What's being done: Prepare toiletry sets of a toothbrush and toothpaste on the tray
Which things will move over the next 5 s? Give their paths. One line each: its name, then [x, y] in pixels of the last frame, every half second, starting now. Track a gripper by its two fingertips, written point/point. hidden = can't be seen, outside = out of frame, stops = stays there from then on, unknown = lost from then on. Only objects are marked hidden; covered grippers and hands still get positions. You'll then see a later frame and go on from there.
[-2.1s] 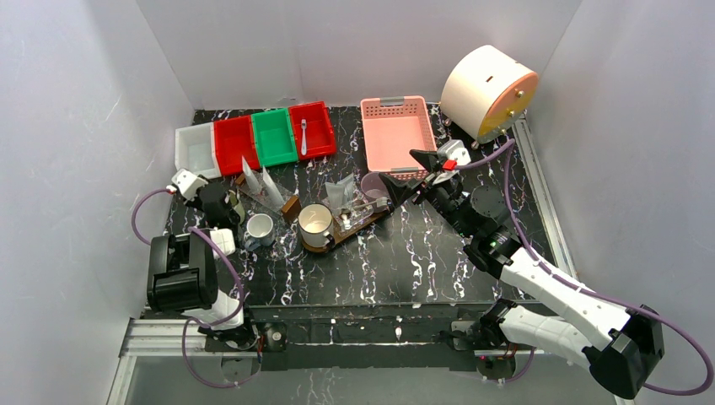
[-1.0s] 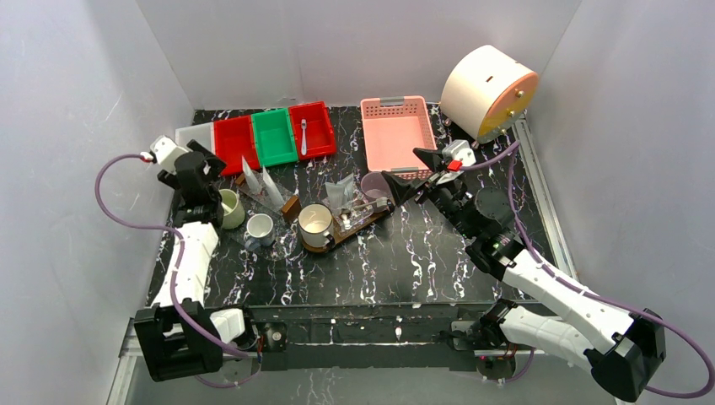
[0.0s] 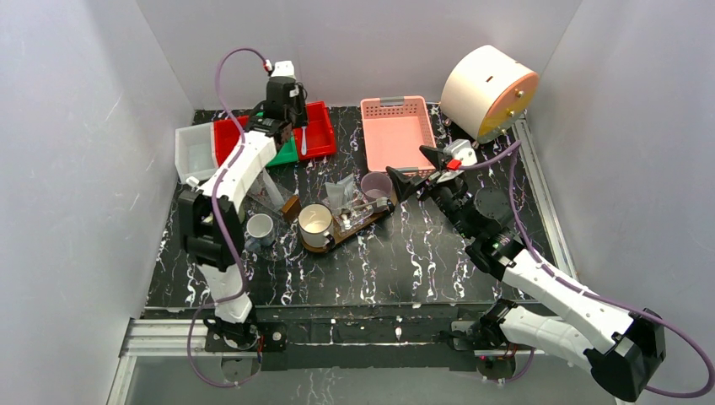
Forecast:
light blue toothbrush: [304, 136] hidden hidden hidden hidden hidden hidden [316, 106] [329, 116] [340, 124] [345, 127]
robot's left gripper: [288, 115]/[300, 114] [302, 131]/[309, 131] [302, 131]/[307, 132] [301, 133]/[306, 134] [303, 136]/[305, 137] [307, 130]/[309, 130] [311, 91]/[314, 91] [326, 98]/[328, 98] [339, 109]/[341, 109] [353, 115]/[355, 115] [357, 122]/[359, 123]
robot's right gripper: [388, 165]/[420, 146] [387, 165]/[419, 146] [386, 165]/[417, 147] [385, 166]/[416, 148] [385, 166]/[416, 148] [385, 166]/[416, 148] [382, 168]/[413, 150] [367, 177]/[393, 157] [344, 177]/[363, 157] [328, 166]/[343, 148] [326, 162]/[332, 153]

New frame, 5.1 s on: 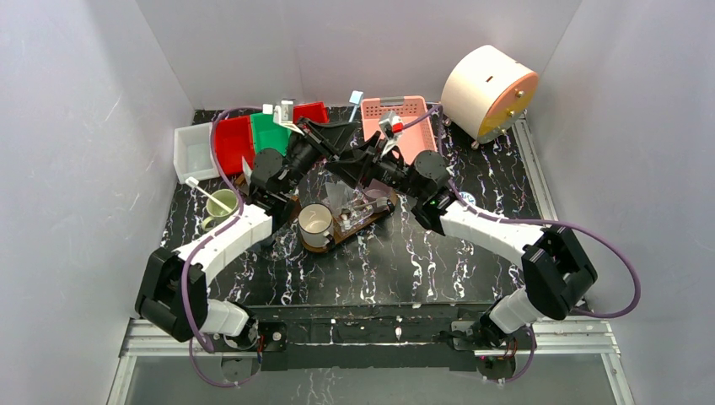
light blue toothbrush: [346, 128] [335, 127] [328, 128] [320, 132] [312, 136] [304, 140] [296, 144] [272, 159] [236, 182] [225, 201] [231, 218]
robot's left gripper: [357, 123]/[359, 123] [342, 120]/[344, 121] [336, 125]/[338, 125] [327, 130]/[331, 130] [323, 133]/[332, 134] [312, 134]/[318, 134] [313, 134]/[315, 134] [282, 135]/[284, 134] [236, 152]/[238, 152] [217, 185]/[219, 184] [231, 196]/[233, 195]
robot's right gripper: [326, 162]/[332, 154] [329, 159]/[329, 159] [328, 162]/[328, 162] [324, 165]/[325, 165] [323, 167]/[323, 166] [322, 170]/[322, 169] [321, 170]/[321, 170] [315, 179]/[325, 161] [326, 178]/[342, 153] [339, 179]/[358, 155] [350, 181]/[371, 156]

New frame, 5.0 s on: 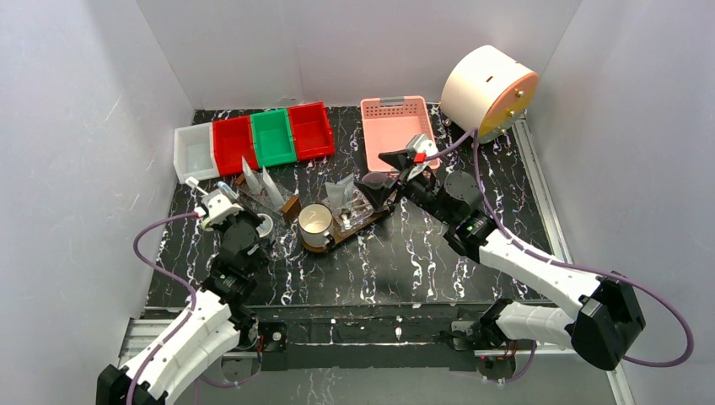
robot's left gripper: [236, 198]/[238, 196] [237, 202]/[239, 201] [239, 205]/[241, 204] [238, 211]/[242, 207] [225, 216]/[241, 201] [195, 210]/[224, 185] [177, 199]/[217, 181] [153, 214]/[194, 198] [151, 226]/[188, 206] [160, 224]/[196, 204] [158, 226]/[194, 206]
robot's right gripper: [355, 179]/[378, 155] [358, 176]/[382, 151] [358, 176]/[382, 151] [359, 177]/[383, 153] [360, 175]/[385, 151] [367, 160]/[396, 142] [397, 152]/[432, 143] [448, 160]/[488, 158] [479, 175]/[520, 177] [474, 184]/[514, 185] [480, 186]/[519, 190]

